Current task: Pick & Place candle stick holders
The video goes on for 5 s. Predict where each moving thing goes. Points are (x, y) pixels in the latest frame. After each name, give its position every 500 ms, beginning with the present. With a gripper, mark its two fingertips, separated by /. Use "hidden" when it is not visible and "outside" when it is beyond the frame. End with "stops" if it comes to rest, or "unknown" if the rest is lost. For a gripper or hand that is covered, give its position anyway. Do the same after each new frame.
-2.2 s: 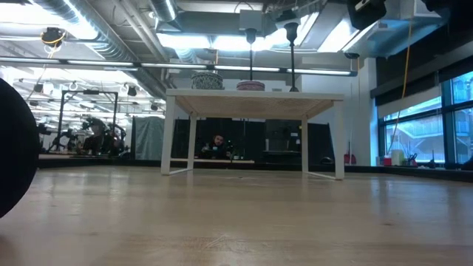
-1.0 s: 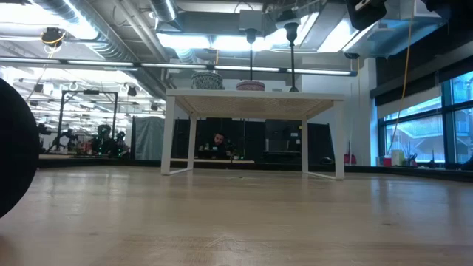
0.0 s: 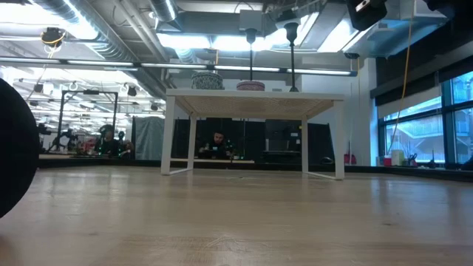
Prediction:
black candlestick holder: (9, 146) (9, 146) (10, 146) (13, 147) (21, 149) (30, 152) (35, 132) hidden hidden hidden hidden
robot's right gripper: outside outside outside outside outside outside outside outside outside outside/(230, 5) outside

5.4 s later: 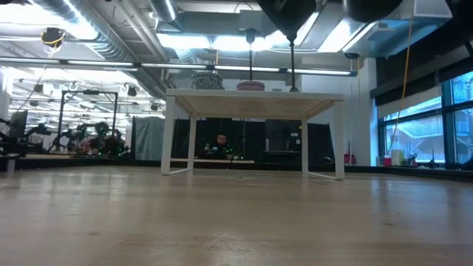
robot's right gripper: outside outside/(248, 16) outside/(262, 38) outside/(272, 33) (291, 26)/(290, 28) (293, 27)/(292, 28) (292, 32)/(292, 32) (254, 22)/(254, 23) outside outside outside

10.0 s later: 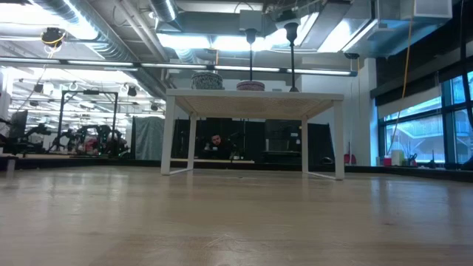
black candlestick holder: hidden hidden hidden hidden hidden hidden hidden (220, 4) (225, 12) (228, 21) (220, 29)
robot's right gripper: outside outside outside outside outside outside outside outside outside outside outside/(271, 5)

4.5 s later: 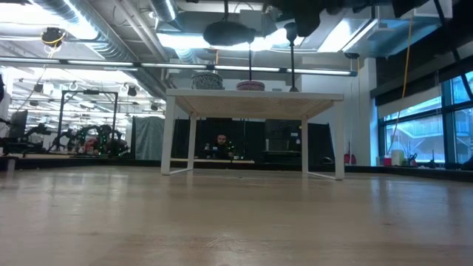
black candlestick holder: (228, 21) (220, 29) (215, 32) (211, 34) (208, 36) (211, 44) (212, 49) (214, 54) (213, 57) stops
robot's left gripper: outside outside outside outside (212, 12)/(212, 12) (217, 34)/(217, 34) (220, 46)/(220, 46) (220, 62)/(220, 62) (220, 63)/(220, 62) (217, 68)/(218, 67) (217, 68)/(217, 68)
robot's right gripper: outside outside/(271, 5) (299, 12)/(296, 27) (314, 24)/(314, 36) (321, 35)/(323, 45) (334, 34)/(336, 44) (337, 42)/(339, 51) (337, 43)/(339, 51) (335, 47)/(337, 54) stops

